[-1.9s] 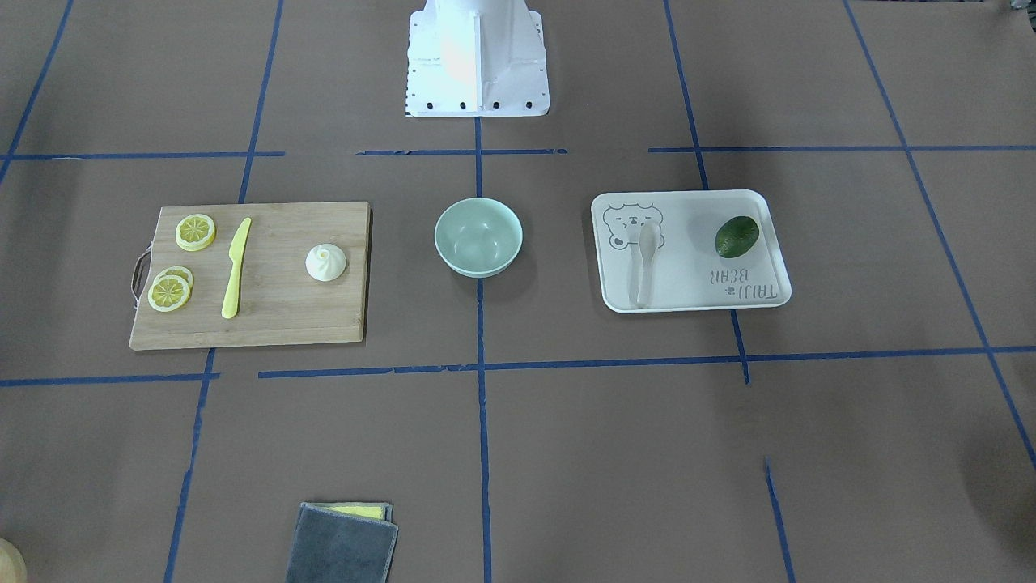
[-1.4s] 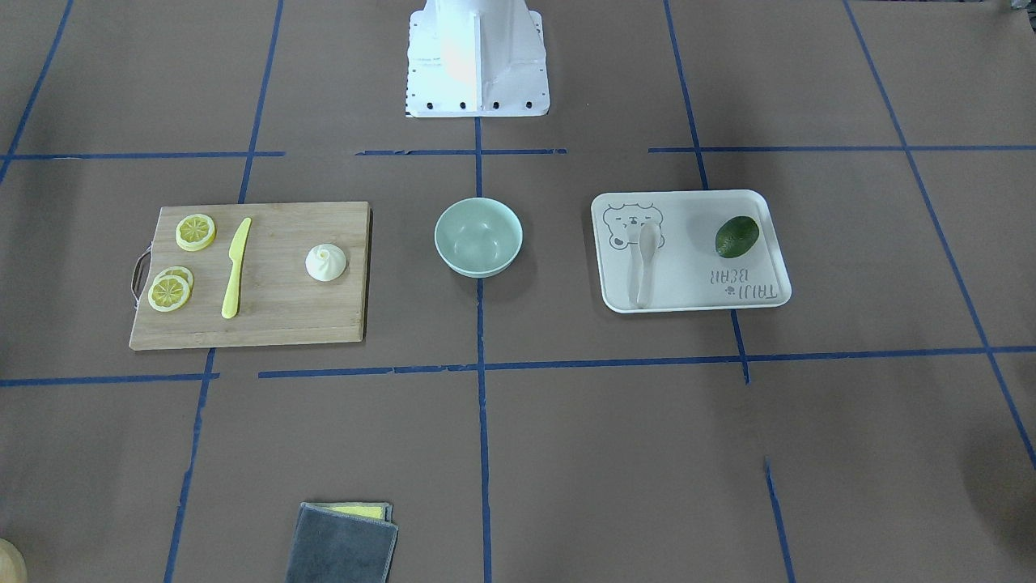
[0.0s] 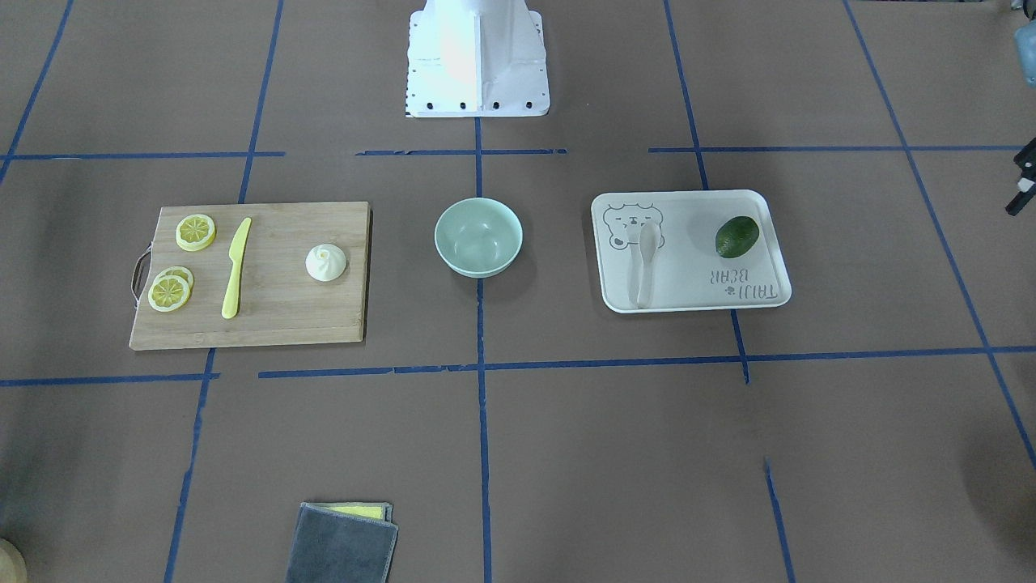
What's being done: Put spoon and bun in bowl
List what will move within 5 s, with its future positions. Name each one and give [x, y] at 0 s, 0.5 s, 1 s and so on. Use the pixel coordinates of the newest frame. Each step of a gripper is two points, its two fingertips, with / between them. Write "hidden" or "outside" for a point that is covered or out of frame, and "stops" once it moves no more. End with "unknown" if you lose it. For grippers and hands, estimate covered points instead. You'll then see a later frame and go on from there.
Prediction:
white spoon: [647, 259] [647, 259] [647, 259] [647, 259] [647, 259] [647, 259] [640, 258] [631, 256] [623, 254] [584, 253] [542, 252]
robot's left gripper: outside/[1016, 214] [887, 275]/[821, 241] [733, 274]/[677, 257] [665, 273]/[623, 265] [664, 279]/[628, 274] [661, 280]/[632, 276] [659, 280]/[632, 276] [648, 279]/[639, 278] [622, 272]/[613, 272] [554, 274]/[545, 278] [514, 263]/[505, 267]

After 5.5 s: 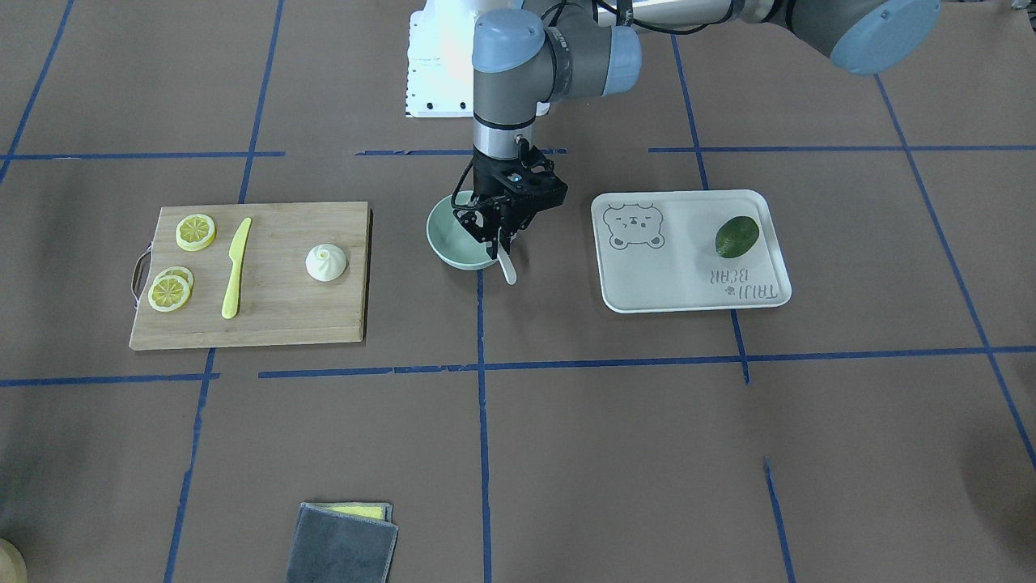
white bun: [325, 262] [325, 262] [325, 262] [325, 262] [325, 262] [325, 262] [326, 262] [338, 261] [350, 260] [393, 249] [470, 228]
robot's left gripper: [502, 256]/[492, 259] [523, 243]/[480, 251] [638, 264]/[574, 254] [932, 295]/[854, 274] outside outside stops
robot's right gripper: outside outside outside [140, 249]/[69, 282] [265, 237]/[196, 265] [332, 235]/[268, 251] [351, 236]/[302, 247] [346, 244]/[305, 252] [333, 250]/[326, 252] [397, 233]/[392, 234] [479, 214]/[473, 214]

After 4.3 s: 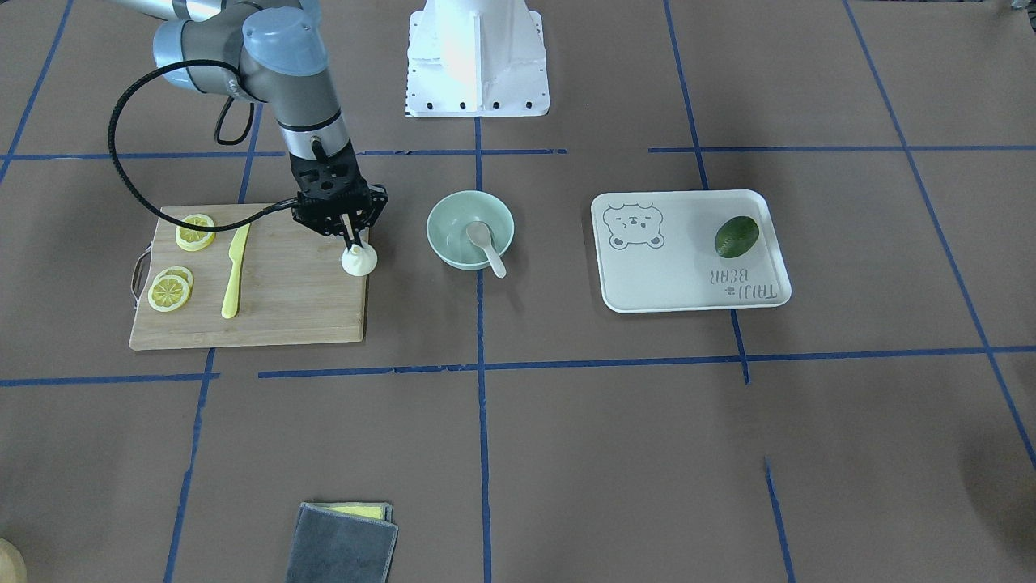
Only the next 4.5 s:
white bun: [358, 259] [460, 231] [474, 227] stops
robot's right gripper: [363, 244]/[358, 245] [463, 216]/[459, 217] [495, 211]/[466, 214] [474, 209]/[412, 220] [271, 267]/[191, 296] outside outside outside stops

